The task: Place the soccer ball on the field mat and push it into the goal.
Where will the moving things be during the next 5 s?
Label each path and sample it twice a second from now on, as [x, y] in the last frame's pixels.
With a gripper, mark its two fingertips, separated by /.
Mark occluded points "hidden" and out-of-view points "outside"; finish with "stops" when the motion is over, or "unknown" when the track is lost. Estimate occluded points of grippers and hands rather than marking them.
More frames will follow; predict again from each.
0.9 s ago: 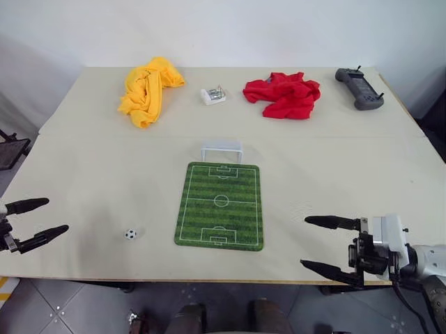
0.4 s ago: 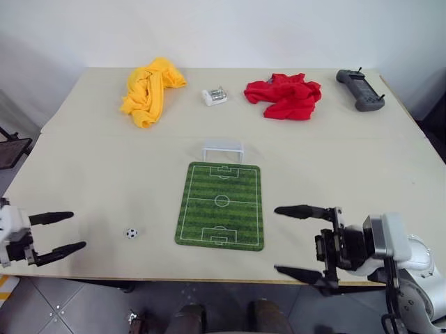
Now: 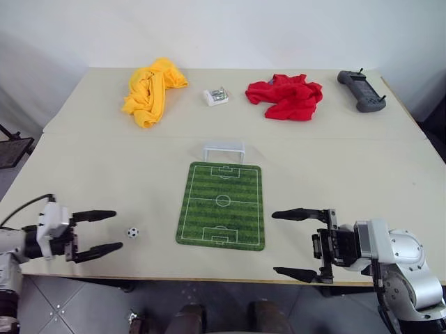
miniature soccer ball: [133, 233] [135, 234] [178, 232] [222, 230] [223, 233] [223, 236] [221, 240] [221, 239] [222, 238] [224, 220] [226, 192]
left gripper: [123, 244]/[116, 213] [141, 246]/[138, 227] [183, 242]/[182, 226] [226, 238]/[226, 225] [227, 241]/[227, 226] [226, 245]/[225, 227] [200, 251]/[199, 230] [179, 266]/[179, 257] [213, 265]/[213, 259] [225, 236]/[224, 231] [220, 201]/[218, 197]
right gripper: [273, 269]/[272, 216] [273, 264]/[275, 216] [295, 268]/[299, 222] [316, 271]/[324, 228] [305, 267]/[315, 225] [298, 269]/[307, 227] [293, 269]/[301, 227] [291, 271]/[298, 227] [304, 269]/[315, 228] [310, 253]/[329, 219] [312, 225]/[341, 201]

